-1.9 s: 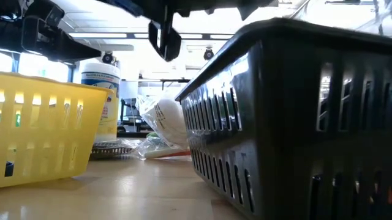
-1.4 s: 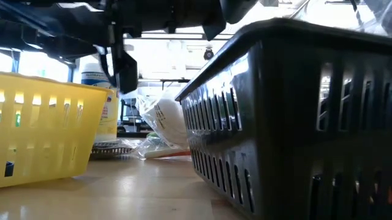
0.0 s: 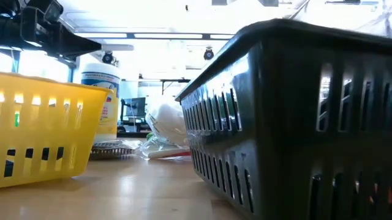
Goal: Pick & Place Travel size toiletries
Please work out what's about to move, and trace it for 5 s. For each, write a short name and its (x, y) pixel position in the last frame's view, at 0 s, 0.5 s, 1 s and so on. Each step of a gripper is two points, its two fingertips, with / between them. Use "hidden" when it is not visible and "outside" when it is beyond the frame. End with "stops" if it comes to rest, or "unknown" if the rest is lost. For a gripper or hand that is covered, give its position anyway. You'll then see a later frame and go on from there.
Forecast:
robot's left gripper: (101, 47)/(101, 47) (101, 48)/(101, 48) (101, 51)/(101, 51) (100, 54)/(100, 54) (101, 51)/(101, 51) (102, 52)/(102, 52) (102, 53)/(102, 53) (101, 57)/(101, 57) (102, 55)/(102, 55) (105, 46)/(105, 46) (109, 35)/(108, 35)
robot's right gripper: outside (229, 6)/(229, 6) (259, 37)/(259, 37) (276, 42)/(276, 42) (282, 52)/(282, 52) (285, 56)/(285, 56) (279, 81)/(279, 81) (296, 41)/(296, 41) (305, 35)/(305, 35) (306, 37)/(306, 37) (304, 41)/(304, 41)

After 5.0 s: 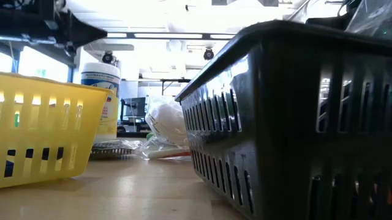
white item in clear plastic bag: (171, 122) (171, 122) (171, 122) (171, 122) (171, 121) (171, 119) (175, 106) (182, 78) (260, 28) hidden hidden
robot's left gripper: (109, 35)/(108, 35) (129, 44)/(129, 40) (154, 65)/(146, 59) (158, 99)/(135, 102) (163, 95)/(136, 101) (179, 108)/(148, 113) (170, 114)/(161, 115) (176, 88)/(176, 88) (240, 26)/(240, 26) (313, 31)/(313, 31) (364, 76)/(364, 76)
robot's right gripper: (304, 41)/(304, 41) (304, 40)/(304, 40) (304, 43)/(303, 43) (302, 47)/(302, 47) (300, 49)/(300, 49) (300, 50)/(300, 50) (301, 50)/(301, 50) (301, 50)/(301, 50) (300, 50)/(300, 50) (297, 53)/(297, 53) (297, 53)/(297, 53)

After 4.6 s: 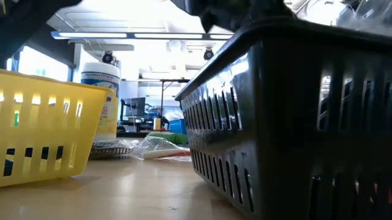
robot's left gripper: (325, 42)/(325, 42) (365, 84)/(365, 84) (367, 87)/(367, 84) (341, 54)/(334, 45) outside outside (119, 25)/(119, 25) (106, 47)/(106, 47) (102, 57)/(102, 57) stops
robot's right gripper: (297, 53)/(297, 53) (297, 53)/(297, 53) (297, 55)/(297, 55) (297, 56)/(297, 56) (299, 54)/(299, 55) (298, 56)/(298, 56) (298, 56)/(298, 56) (297, 57)/(297, 57) (297, 64)/(297, 64) stops

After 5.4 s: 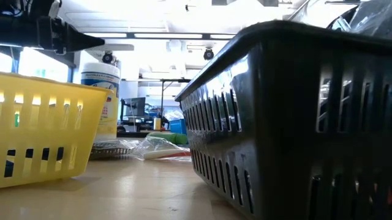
robot's right gripper: (294, 68)/(293, 68) (294, 68)/(294, 68) (290, 72)/(290, 72) (262, 83)/(262, 83) (237, 84)/(237, 84) (239, 69)/(236, 79) (240, 56)/(234, 68) (228, 62)/(222, 77) (207, 88)/(204, 100) (250, 124)/(245, 131) (262, 116)/(248, 125)

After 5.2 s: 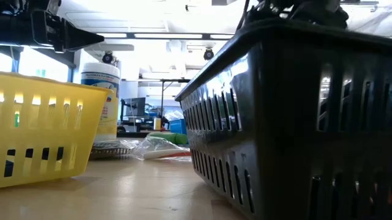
green travel bottle: hidden hidden hidden hidden hidden (206, 72) (187, 37) (182, 20) (182, 16) (182, 14) (181, 13)
robot's left gripper: (104, 39)/(104, 39) (104, 41)/(104, 41) (104, 42)/(104, 42) (104, 41)/(104, 41) (104, 42)/(104, 42) (104, 42)/(104, 42) (100, 32)/(100, 32) (123, 17)/(117, 9) (176, 14)/outside (193, 9)/outside (192, 6)/(189, 1)
robot's right gripper: (254, 122)/(244, 128) (252, 156)/(243, 156) (268, 178)/(256, 174) (256, 171)/(245, 167) (242, 162)/(236, 161) (207, 92)/(204, 96) (182, 51)/(182, 56) (180, 29)/(179, 35) (180, 25)/(179, 32) (180, 23)/(179, 30) (179, 19)/(179, 26)

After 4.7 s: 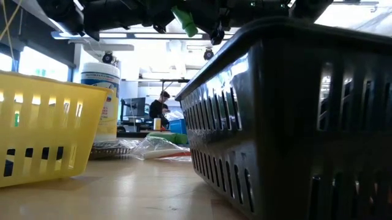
green travel bottle: (181, 12) (181, 13) (174, 11) (146, 23) (104, 45) (67, 63) (47, 76) (36, 97) hidden hidden hidden
robot's left gripper: (192, 6)/outside (192, 7)/(189, 1) (189, 2)/outside (162, 15)/(158, 9) (119, 43)/(118, 37) (82, 69)/(84, 64) (65, 83)/(70, 80) (42, 98)/(48, 97) (45, 114)/(51, 114) (38, 117)/(50, 117) (95, 57)/(93, 44)
robot's right gripper: (180, 18)/(179, 24) (180, 18)/(179, 29) (202, 6)/(198, 26) (218, 37)/(217, 50) (232, 68)/(231, 72) (233, 71)/(233, 71) (233, 73)/(233, 73) stops

